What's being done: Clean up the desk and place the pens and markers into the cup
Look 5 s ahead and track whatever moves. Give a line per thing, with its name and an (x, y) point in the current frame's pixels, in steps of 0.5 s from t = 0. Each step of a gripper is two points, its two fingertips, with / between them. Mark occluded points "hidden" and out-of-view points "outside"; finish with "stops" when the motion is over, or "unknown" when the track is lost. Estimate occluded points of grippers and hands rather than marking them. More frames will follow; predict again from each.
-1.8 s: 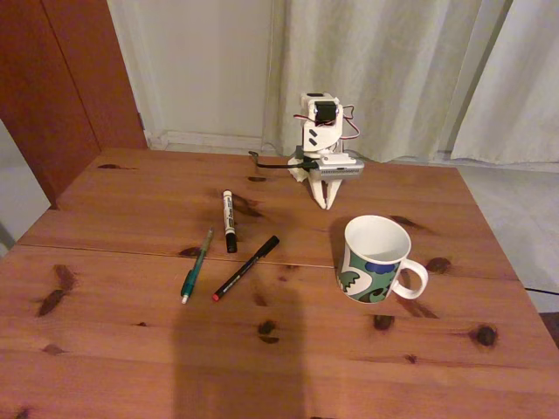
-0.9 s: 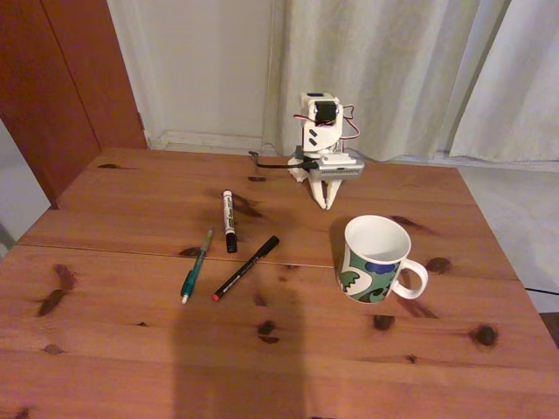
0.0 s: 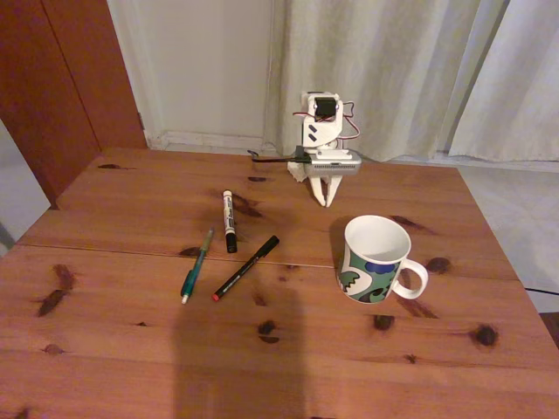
gripper: (325, 205)/(324, 205) (321, 194)/(321, 194) (303, 205)/(303, 205) (283, 233)/(282, 233) (265, 234)/(264, 234) (259, 230)/(259, 230) (268, 258)/(268, 258) (260, 259)/(254, 255) (262, 262)/(255, 258) (259, 261)/(252, 257) (257, 267)/(250, 263)

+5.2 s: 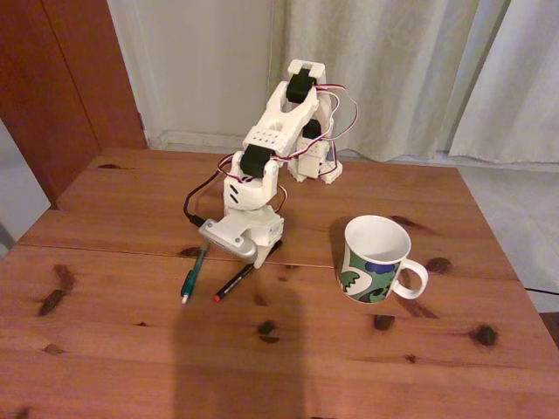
black pen with red end: (249, 271) (250, 271) (278, 227) (291, 200) (340, 179) (365, 206) (362, 221) (353, 229) (347, 236) stops
gripper: (256, 268)/(253, 266) (257, 267)/(255, 266) (284, 229)/(282, 229) (304, 213)/(301, 213) (357, 192)/(353, 193) (379, 219)/(375, 220) (368, 248)/(365, 248) (359, 250)/(355, 250) (356, 241)/(353, 241) (353, 242)/(350, 242) (353, 243)/(345, 243)

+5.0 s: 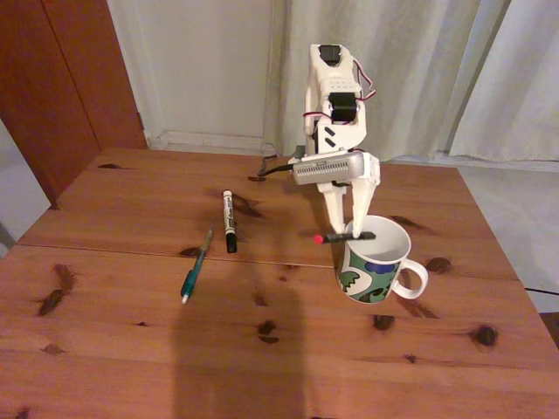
black pen with red end: (345, 237) (356, 243) (360, 243) stops
gripper: (353, 243)/(345, 243) (354, 243)/(341, 243) (334, 237)/(320, 238) (304, 224)/(290, 224) (246, 245)/(235, 241) (256, 251)/(245, 247) (250, 245)/(240, 241) (255, 216)/(245, 212) (238, 201)/(229, 198) (238, 208)/(229, 205) (235, 217)/(226, 213)

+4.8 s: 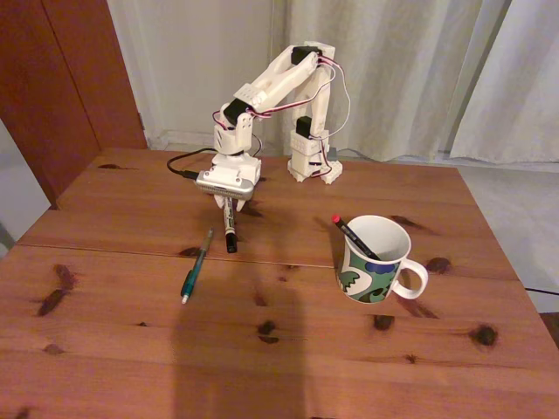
white marker with black cap: (230, 222) (228, 221) (227, 219) (237, 197) (248, 170) (264, 198) (306, 182) (317, 186) (319, 199) (334, 168) (354, 177)
gripper: (235, 213)/(226, 210) (235, 218)/(228, 215) (235, 217)/(231, 216) (255, 220)/(250, 218) (277, 181)/(271, 182) (274, 217)/(269, 218) (337, 195)/(331, 197) (337, 206)/(331, 207) (335, 208)/(329, 209) (362, 179)/(355, 181) (369, 197)/(363, 199)

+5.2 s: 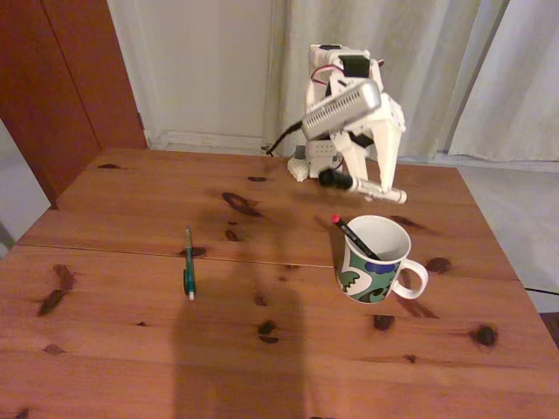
white marker with black cap: (362, 187) (368, 195) (367, 187) (366, 188) (361, 189) (358, 200) (358, 201) (355, 203) (355, 222) (352, 221) (359, 242)
gripper: (383, 202)/(376, 204) (390, 200)/(384, 202) (379, 205)/(373, 206) (387, 198)/(380, 200) (379, 199)/(372, 201) (376, 209)/(370, 211) (376, 210)/(370, 212) (371, 215)/(364, 217) (368, 231)/(362, 233) (364, 232)/(356, 234) (358, 233)/(348, 235)

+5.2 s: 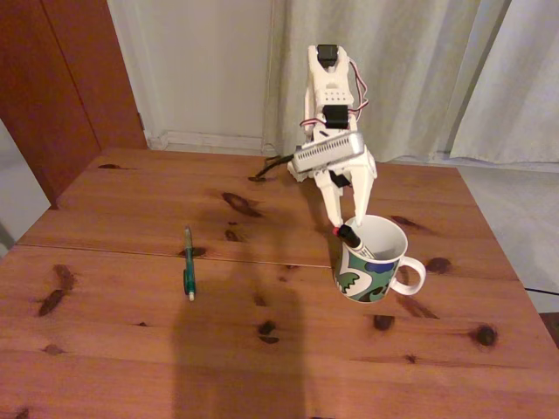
green pen: (190, 264) (190, 264) (190, 264) (190, 264) (190, 264) (190, 264) (186, 264) (182, 265) (178, 265) (196, 254) (214, 242)
gripper: (357, 227)/(347, 230) (312, 200)/(301, 202) (276, 212)/(265, 211) (234, 239)/(226, 236) (197, 245)/(190, 240) (185, 240)/(178, 237) (187, 240)/(180, 237) (191, 244)/(184, 242) (190, 244)/(187, 243) (195, 241)/(193, 240) (240, 224)/(237, 223)

